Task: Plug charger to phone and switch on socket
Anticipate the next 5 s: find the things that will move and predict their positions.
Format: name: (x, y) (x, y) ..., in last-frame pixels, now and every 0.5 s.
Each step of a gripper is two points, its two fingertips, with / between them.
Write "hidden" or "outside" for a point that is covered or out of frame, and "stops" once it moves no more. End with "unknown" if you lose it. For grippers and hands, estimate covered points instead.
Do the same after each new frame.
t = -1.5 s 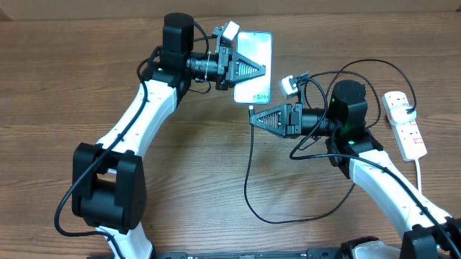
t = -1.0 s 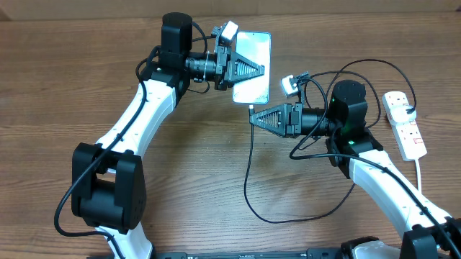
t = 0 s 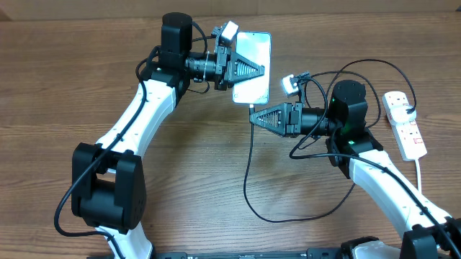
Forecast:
Galaxy smartphone: (252, 68) (253, 68) (254, 68) (254, 68) (254, 68) (254, 68) (253, 67) (250, 65) (248, 65) (249, 66) (258, 76)
robot's left gripper: (262, 72)/(262, 72) (262, 72)/(262, 72) (264, 73)/(264, 73) (264, 73)/(264, 73) (264, 73)/(264, 73) (264, 72)/(264, 72) (264, 72)/(264, 72) (261, 70)/(261, 70) (257, 68)/(258, 68) (259, 71)/(259, 70) (267, 81)/(267, 81)
robot's right gripper: (252, 118)/(252, 118) (252, 118)/(252, 118) (252, 118)/(252, 118) (252, 118)/(252, 118) (252, 117)/(252, 117) (254, 116)/(254, 116) (254, 115)/(254, 115) (254, 111)/(254, 111) (245, 108)/(245, 108) (247, 109)/(247, 109) (255, 98)/(257, 105)

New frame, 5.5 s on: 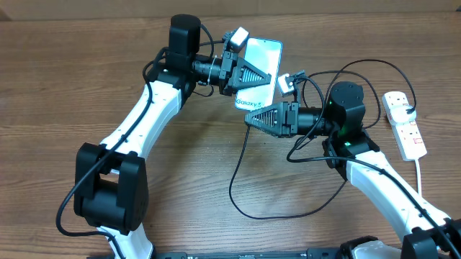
Galaxy smartphone: (259, 75) (257, 72) (257, 72) (257, 72) (258, 77) (259, 80) (260, 81) (260, 92) (273, 113) (270, 119) (267, 121)
black charger cable plug: (251, 117) (251, 114) (251, 114) (251, 114) (249, 119) (249, 122) (250, 124) (251, 132) (261, 146) (259, 151) (257, 152)
robot's left gripper: (268, 81)/(268, 81) (267, 78)/(267, 78) (267, 79)/(267, 78) (267, 78)/(268, 78) (268, 84)/(268, 84) (270, 86)/(270, 86) (272, 87)/(273, 83) (256, 80)/(260, 70) (210, 107)/(233, 91) (180, 111)/(209, 99) (178, 111)/(208, 99)
robot's right gripper: (246, 118)/(247, 120) (244, 119)/(244, 119) (245, 119)/(245, 119) (246, 117)/(246, 117) (254, 103)/(256, 107) (256, 105)/(256, 105) (257, 106)/(257, 106) (257, 117)/(257, 117) (268, 133)/(268, 133) (268, 137)/(268, 137) (262, 142)/(262, 142)

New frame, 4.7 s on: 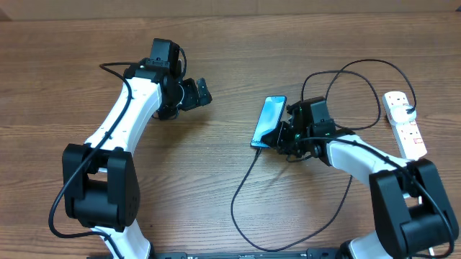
robot's right gripper: (264, 140)/(264, 140) (262, 142)/(262, 142) (258, 139)/(258, 139) (257, 138)/(258, 138) (259, 137)/(264, 139) (255, 135)/(266, 139) (254, 132)/(268, 139) (251, 127)/(271, 138) (261, 126)/(283, 140) (273, 132)/(286, 140) (290, 126)/(298, 129)

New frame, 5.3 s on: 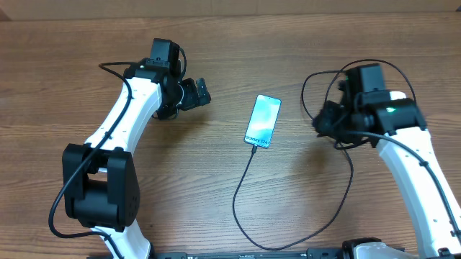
robot's right gripper: (315, 123)/(325, 127) (329, 127)/(339, 130) (326, 125)/(347, 132) (330, 123)/(342, 126) (357, 126)/(357, 126) (411, 122)/(427, 143) (424, 107)/(450, 138) (435, 111)/outside (437, 124)/(460, 154) (426, 122)/(450, 148) (418, 120)/(441, 144)

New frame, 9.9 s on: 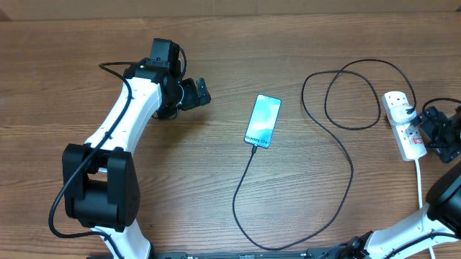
robot's right gripper: (414, 123)/(435, 149) (413, 124)/(434, 149) (410, 127)/(429, 151) (411, 112)/(433, 136) (378, 108)/(405, 131) (378, 108)/(405, 131) (378, 108)/(405, 131) (378, 108)/(405, 131) (378, 108)/(405, 131) (389, 99)/(417, 121) (391, 97)/(420, 120)

